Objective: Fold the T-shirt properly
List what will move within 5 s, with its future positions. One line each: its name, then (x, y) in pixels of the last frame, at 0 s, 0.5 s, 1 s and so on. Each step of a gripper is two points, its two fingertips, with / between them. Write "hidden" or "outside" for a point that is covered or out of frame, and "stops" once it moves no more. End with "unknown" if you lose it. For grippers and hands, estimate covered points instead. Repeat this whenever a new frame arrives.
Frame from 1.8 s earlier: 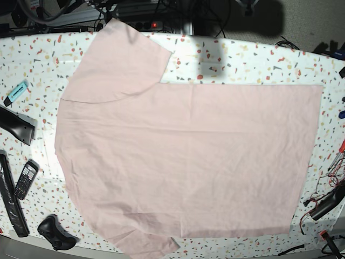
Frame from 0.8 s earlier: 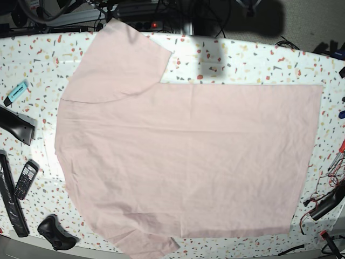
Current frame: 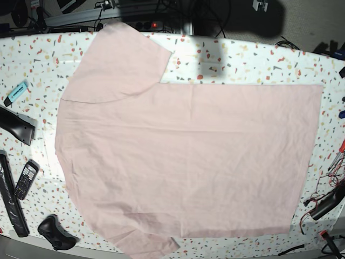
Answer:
robot's left gripper: outside (280, 2)/(278, 2) (305, 36)/(304, 34) (323, 89)/(314, 77) (322, 104)/(315, 92) (305, 101)/(302, 89) (311, 105)/(306, 94) (308, 97)/(305, 88) (306, 93)/(305, 92) stops
robot's right gripper: outside outside outside (95, 25)/(91, 30) (87, 55)/(83, 59) (87, 57)/(82, 61) (87, 57)/(82, 61) (86, 56)/(81, 61) (83, 58)/(78, 63) (81, 71)/(69, 82) (73, 60)/(64, 71)

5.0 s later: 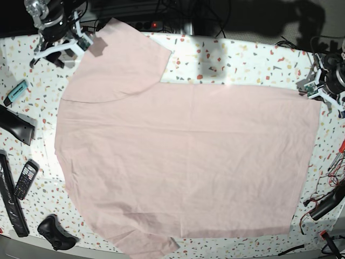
pale pink T-shirt: (174, 148) (174, 148) (174, 148) (174, 149) (174, 149) (175, 149) (177, 128) (180, 126) (178, 137) (177, 145) (176, 147)
robot's left gripper: (307, 93)/(306, 92) (307, 93)/(307, 92) (307, 93)/(307, 92) (308, 92)/(308, 92) (308, 92)/(308, 92) (307, 89)/(307, 88) (315, 66)/(314, 65) (329, 74)/(329, 73) (335, 102)/(335, 102) (324, 118)/(323, 117) (315, 124)/(315, 123)
robot's right gripper: (73, 60)/(64, 71) (67, 63)/(60, 75) (88, 65)/(82, 78) (92, 74)/(88, 86) (100, 77)/(97, 85) (92, 85)/(92, 86) (80, 64)/(80, 65) (76, 63)/(75, 63) (77, 97)/(76, 97) (80, 111)/(80, 112) (77, 111)/(77, 111)

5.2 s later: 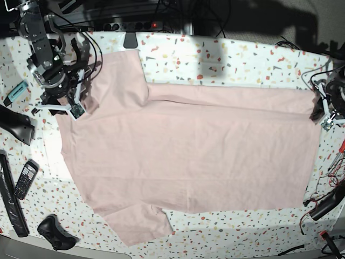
robot's left gripper: (319, 126)/(313, 120) (333, 134)/(324, 125) (341, 102)/(333, 94) outside/(340, 97) outside/(336, 103) outside/(337, 102) outside/(337, 102) outside/(337, 101) (331, 102)/(322, 95) (315, 111)/(305, 102) (307, 111)/(296, 103)
robot's right gripper: (79, 111)/(69, 118) (82, 113)/(72, 121) (92, 59)/(84, 69) (87, 63)/(79, 73) (91, 66)/(84, 76) (94, 72)/(94, 73) (105, 96)/(105, 96) (130, 115)/(130, 115) (121, 100)/(114, 106) (109, 80)/(98, 88) (75, 82)/(63, 85)

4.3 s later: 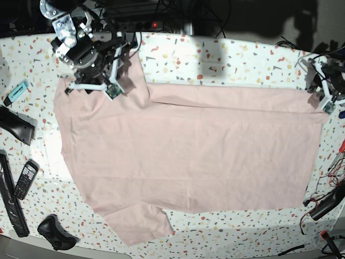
robot's left gripper: (317, 104)/(308, 96) (310, 112)/(300, 103) (307, 111)/(296, 103) (307, 111)/(296, 103) (306, 112)/(296, 104) (306, 112)/(296, 104) (306, 112)/(296, 104) (306, 112)/(296, 104) (307, 115)/(296, 106) stops
robot's right gripper: (117, 86)/(107, 96) (90, 82)/(78, 86) (75, 69)/(64, 70) (72, 85)/(62, 86) (98, 73)/(88, 76) (96, 70)/(94, 71) (93, 64)/(84, 68) (76, 70)/(65, 73) (76, 83)/(66, 85) (86, 81)/(78, 83) (90, 82)/(81, 85)

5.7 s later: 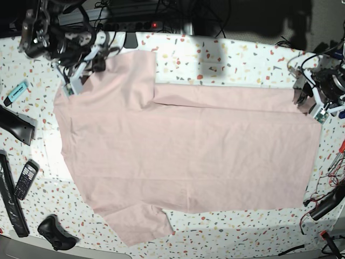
robot's left gripper: (306, 116)/(296, 108) (306, 116)/(296, 108) (306, 116)/(296, 108) (306, 116)/(296, 108) (306, 116)/(296, 108) (303, 115)/(292, 107) (303, 115)/(292, 107) (303, 115)/(292, 107) (303, 132)/(292, 124) (287, 124)/(287, 123) (289, 105)/(288, 105)
robot's right gripper: (101, 78)/(100, 78) (106, 118)/(105, 118) (113, 154)/(112, 154) (96, 160)/(96, 160) (132, 131)/(132, 131) (153, 111)/(153, 111) (153, 101)/(148, 102) (171, 107)/(160, 112) (156, 128)/(144, 134) (94, 116)/(94, 116) (89, 101)/(89, 101)

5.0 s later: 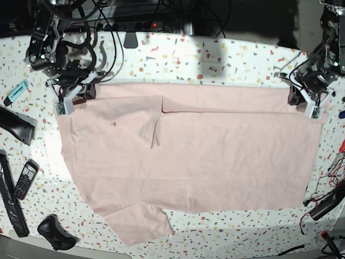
pale pink T-shirt: (181, 151) (170, 135) (163, 125) stops
robot's left gripper: (289, 105)/(288, 105) (282, 82)/(282, 82) (272, 47)/(271, 47) (295, 98)/(295, 98) (296, 77)/(295, 77) (293, 68)/(292, 67) (317, 89)/(309, 80) (311, 83)/(308, 72) (310, 79)/(307, 69) (311, 83)/(308, 73) (307, 77)/(306, 76)
robot's right gripper: (89, 101)/(89, 101) (70, 74)/(70, 74) (60, 60)/(60, 60) (58, 66)/(58, 66) (58, 65)/(58, 65) (59, 64)/(59, 64) (58, 73)/(58, 73) stops

